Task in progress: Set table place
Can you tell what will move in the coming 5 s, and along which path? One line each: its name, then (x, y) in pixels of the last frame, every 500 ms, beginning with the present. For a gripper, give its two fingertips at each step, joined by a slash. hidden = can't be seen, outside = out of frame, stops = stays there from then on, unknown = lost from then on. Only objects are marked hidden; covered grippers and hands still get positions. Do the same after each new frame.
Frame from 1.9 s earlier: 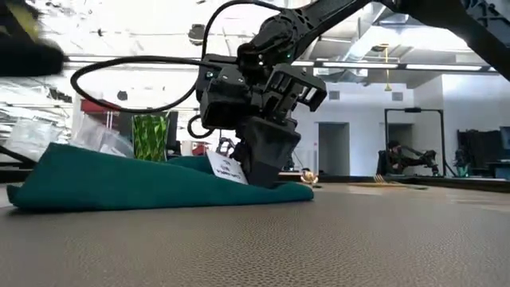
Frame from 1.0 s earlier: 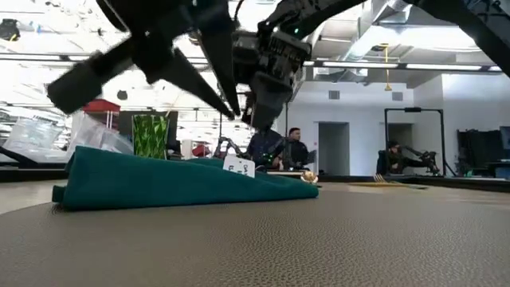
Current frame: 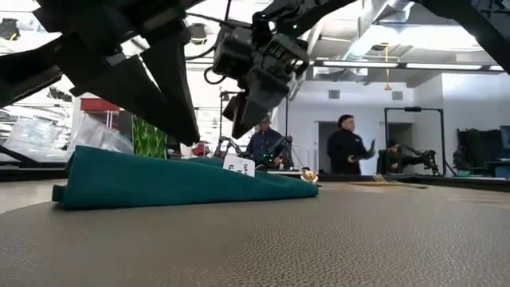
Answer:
dark green cloth napkin: (171, 183) (171, 183) (171, 183) (169, 184) (170, 185) (174, 185) (187, 183) stops
left gripper: (190, 146)/(198, 141) (184, 145)/(193, 141) (184, 145)/(192, 141) (184, 145)/(192, 141) (184, 145)/(192, 141) (184, 145)/(192, 141) (183, 145)/(191, 141) (188, 146)/(196, 141) (220, 105)/(226, 101) (177, 61)/(184, 57) (137, 61)/(149, 54)
right gripper: (237, 138)/(226, 116) (241, 157)/(227, 129) (245, 169)/(228, 143) (253, 176)/(232, 155) (256, 176)/(238, 158) (258, 174)/(241, 159) (260, 170)/(245, 161) (258, 170)/(247, 164) (280, 167)/(273, 160) (277, 161)/(271, 153) (254, 164)/(246, 154)

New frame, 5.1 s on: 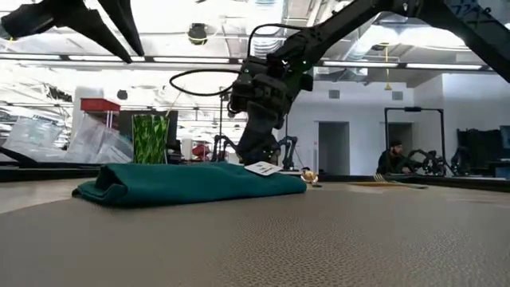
dark green cloth napkin: (186, 183) (186, 183) (181, 184) (181, 185) (195, 178) (201, 168) (206, 145) (196, 112) (212, 104) (171, 101) (129, 76)
left gripper: (130, 63)/(143, 56) (130, 65)/(143, 57) (128, 66)/(140, 59) (126, 67)/(138, 60) (125, 68)/(137, 61) (126, 65)/(138, 58) (88, 60)/(100, 51) (19, 75)/(32, 68) outside (0, 132)/(3, 128) outside
right gripper: (249, 165)/(241, 155) (257, 166)/(242, 158) (252, 172)/(242, 165) (247, 174)/(241, 169) (244, 148)/(239, 146) (234, 124)/(229, 121) (236, 72)/(231, 70) (242, 12)/(236, 11) (246, 0)/(240, 0) (227, 0)/(221, 0) (190, 0)/(184, 0)

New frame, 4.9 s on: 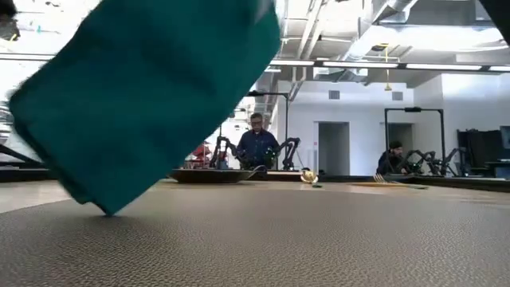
dark green cloth napkin: (143, 84) (70, 40) (33, 52) (44, 126) (65, 158) (65, 174) (64, 177) (64, 177) (64, 177) (64, 177) (64, 169)
left gripper: outside outside outside outside outside outside outside (33, 118)/(46, 116) (7, 142)/(12, 140) (0, 161)/(2, 160) (7, 147)/(10, 147)
right gripper: (207, 0)/(201, 0) (120, 0)/(116, 0) (60, 0)/(57, 0) (82, 68)/(79, 65) (102, 101)/(99, 95) (133, 108)/(138, 104) (192, 124)/(191, 107) (216, 106)/(218, 117) (240, 72)/(241, 89) (249, 60)/(250, 76) (253, 57)/(254, 73)

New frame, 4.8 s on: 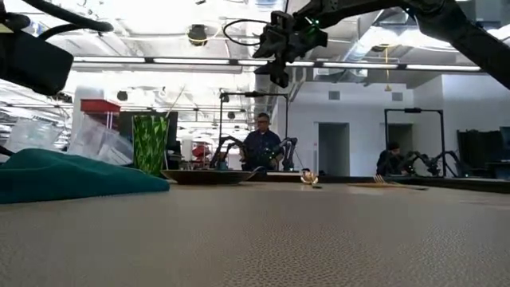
dark green cloth napkin: (64, 177) (64, 156) (65, 136) (146, 88) (247, 35) (246, 48) (221, 79) (195, 109) (160, 114) (100, 147) (62, 180)
left gripper: (0, 171)/(0, 171) (16, 112)/(25, 110) (33, 52)/(51, 48) outside outside outside outside (191, 59)/(195, 53) (151, 25)/(155, 20) (114, 0)/(120, 0) outside

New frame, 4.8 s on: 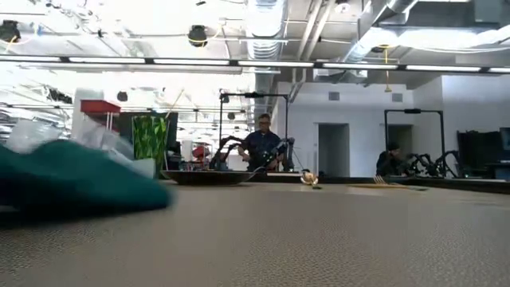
dark green cloth napkin: (64, 182) (60, 179) (56, 175) (56, 175) (56, 175) (56, 176) (56, 178) (56, 172) (113, 182) (164, 206) (135, 210)
right gripper: outside outside outside outside outside (144, 140)/(156, 165) (131, 175)/(161, 191) (150, 189)/(166, 197) (233, 174)/(231, 172) (254, 170)/(249, 165) (239, 161)/(234, 155)

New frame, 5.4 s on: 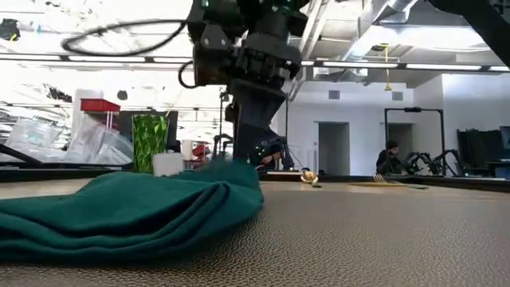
dark green cloth napkin: (132, 216) (132, 216) (135, 211) (137, 205) (139, 201) (139, 201) (139, 201) (139, 201) (140, 201) (127, 200) (114, 199)
round taupe placemat: (273, 236) (273, 236) (282, 231) (291, 225) (298, 221) (298, 221) (298, 221) (298, 221) (298, 221) (290, 221) (282, 221)
left gripper: outside outside outside outside (51, 136)/(67, 124) (76, 152)/(89, 145) (98, 171)/(109, 166) (75, 190)/(92, 186) (69, 196)/(88, 192) (71, 194)/(88, 191) (65, 192)/(81, 190)
right gripper: (241, 167)/(236, 158) (306, 180)/(302, 175) (283, 174)/(279, 169) (259, 167)/(255, 162) (229, 124)/(227, 120) (264, 86)/(262, 83) (299, 50)/(296, 47) (325, 33)/(323, 29) (340, 36)/(338, 33) (343, 41)/(341, 38) (343, 41)/(341, 38)

